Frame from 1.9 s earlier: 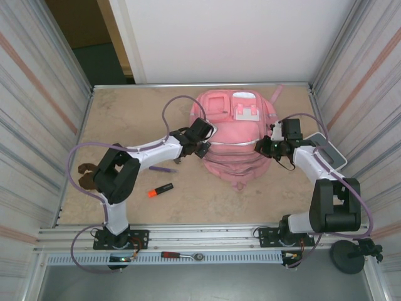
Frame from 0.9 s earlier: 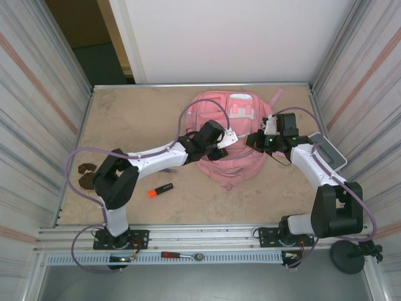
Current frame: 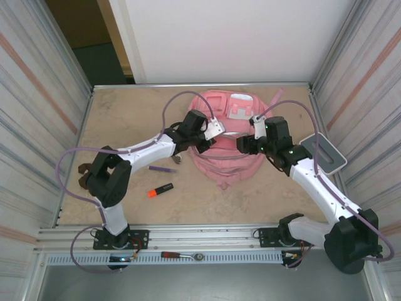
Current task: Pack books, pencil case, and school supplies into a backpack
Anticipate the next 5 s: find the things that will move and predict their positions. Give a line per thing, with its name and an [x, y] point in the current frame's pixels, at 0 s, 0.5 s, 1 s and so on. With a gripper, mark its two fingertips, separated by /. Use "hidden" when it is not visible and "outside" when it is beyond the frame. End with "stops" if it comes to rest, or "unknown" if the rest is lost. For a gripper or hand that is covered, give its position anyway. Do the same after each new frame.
small grey stapler: [176, 157] [176, 157] hidden hidden hidden hidden hidden [199, 135] hidden [213, 128] [213, 128]
robot's left gripper: [212, 134]/[214, 137] [204, 129]/[205, 130] [181, 122]/[194, 132] [164, 155]/[183, 158] [169, 154]/[184, 156] [165, 155]/[176, 156] [165, 146]/[172, 146] [201, 134]/[206, 133] [213, 126]/[222, 123] [193, 135]/[208, 134] [146, 173]/[165, 170]
robot's right gripper: [239, 138]/[251, 135] [221, 141]/[233, 129] [220, 127]/[221, 127] [221, 128]/[222, 128] [222, 129]/[223, 128] [223, 129]/[224, 129] [224, 130]/[225, 130] [225, 121]/[226, 121] [226, 116]/[227, 116] stops

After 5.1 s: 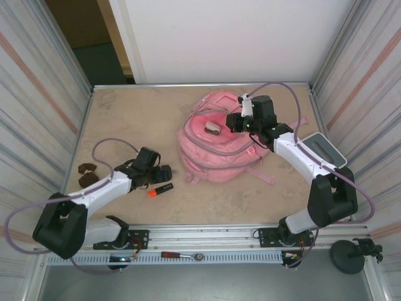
purple pen: [162, 169] hidden hidden hidden [193, 131] [208, 127] [215, 131] [217, 133] stops
robot's left gripper: [148, 175]/[167, 172] [161, 165]/[177, 163] [165, 163]/[170, 163] [169, 152]/[172, 152] [192, 128]/[193, 127] [206, 122]/[208, 119] [205, 129]/[209, 125] [212, 129]/[214, 128] [205, 130]/[214, 126] [163, 162]/[179, 161] [145, 189]/[166, 191]

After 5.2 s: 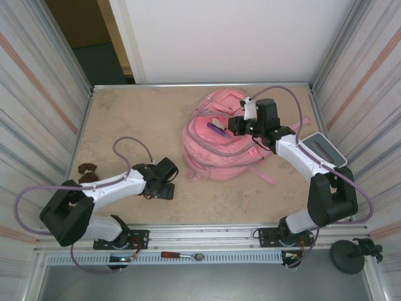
orange and black highlighter: hidden [157, 187] [170, 170] [198, 140] [211, 130] [211, 132] [212, 132] hidden hidden hidden hidden
robot's left gripper: [146, 188]/[167, 191] [153, 184]/[163, 184] [167, 173]/[172, 172] [199, 126]/[202, 124] [205, 128]/[214, 122] [204, 130]/[210, 128] [214, 130]/[218, 128] [208, 133]/[218, 132] [183, 119]/[197, 119] [192, 128]/[205, 130] [191, 127]/[203, 126]
robot's right gripper: [228, 120]/[229, 120] [228, 120]/[229, 120] [228, 120]/[229, 120] [228, 120]/[229, 120] [228, 121]/[229, 121] [228, 121]/[229, 121] [228, 121]/[229, 121] [228, 125]/[230, 125] [231, 136]/[238, 136] [228, 143]/[233, 143] [237, 137]/[244, 140]

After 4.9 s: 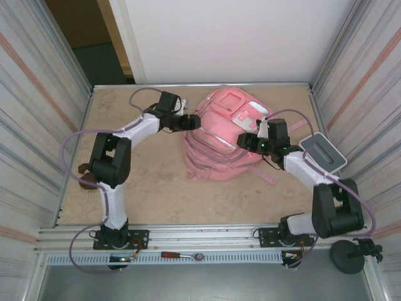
pink backpack: [227, 134] [222, 134] [213, 137] stops
robot's left gripper: [188, 125]/[201, 124] [196, 145]/[206, 143] [218, 171]/[230, 173] [201, 147]/[215, 152] [206, 139]/[216, 143] [206, 141]/[210, 142] stops
robot's right gripper: [238, 138]/[246, 140] [237, 130]/[244, 132] [224, 113]/[231, 115] [234, 115]/[243, 116] [238, 143]/[247, 144] [233, 136]/[239, 137] [239, 133]/[250, 135] [221, 163]/[235, 164] [210, 164]/[224, 167] [214, 165]/[221, 166] [216, 165]/[219, 166]

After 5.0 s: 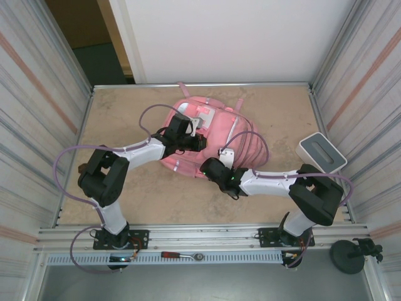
pink backpack: [211, 138] [211, 138] [210, 138] [210, 138] [209, 139] [207, 139] [206, 139] [206, 139] [199, 139] [200, 141] [202, 143]
robot's left gripper: [207, 143]/[207, 143] [207, 143]/[207, 143] [206, 143]/[207, 143] [205, 142]/[205, 142] [204, 142]/[205, 143] [207, 149]/[214, 158] [216, 151]/[219, 159] [219, 152]/[220, 155] [207, 150]/[208, 151] [215, 153]/[217, 165] [222, 156]/[222, 158]
robot's right gripper: [216, 165]/[219, 166] [216, 166]/[219, 166] [218, 166]/[220, 166] [233, 165]/[235, 165] [232, 165]/[234, 165] [232, 162]/[233, 162] [232, 162]/[233, 162] [240, 155]/[241, 155] [230, 152]/[231, 152] [232, 158]/[233, 157] [237, 158]/[238, 158]

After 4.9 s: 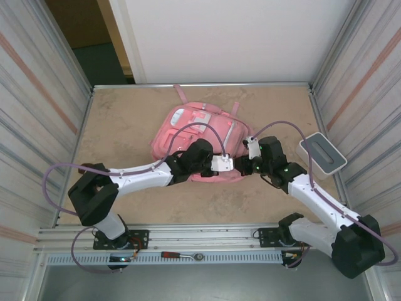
pink backpack: [202, 142] [200, 144] [195, 146] [192, 145] [190, 146] [184, 148] [181, 149] stops
robot's left gripper: [222, 157]/[223, 158] [209, 156]/[210, 158] [196, 156]/[197, 159] [202, 147]/[210, 164] [219, 144]/[224, 153] [201, 153]/[202, 154] [189, 154]/[190, 155] [189, 155]/[190, 156] [189, 154]/[190, 155] [190, 155]/[190, 156] [193, 154]/[193, 155]
robot's right gripper: [235, 159]/[236, 159] [237, 151]/[238, 151] [248, 144]/[248, 144] [245, 144]/[249, 145] [252, 147]/[258, 148] [239, 144]/[247, 142] [213, 155]/[217, 147] [207, 154]/[209, 150] [212, 150]/[212, 150] [216, 142]/[216, 142] [220, 138]/[225, 136]

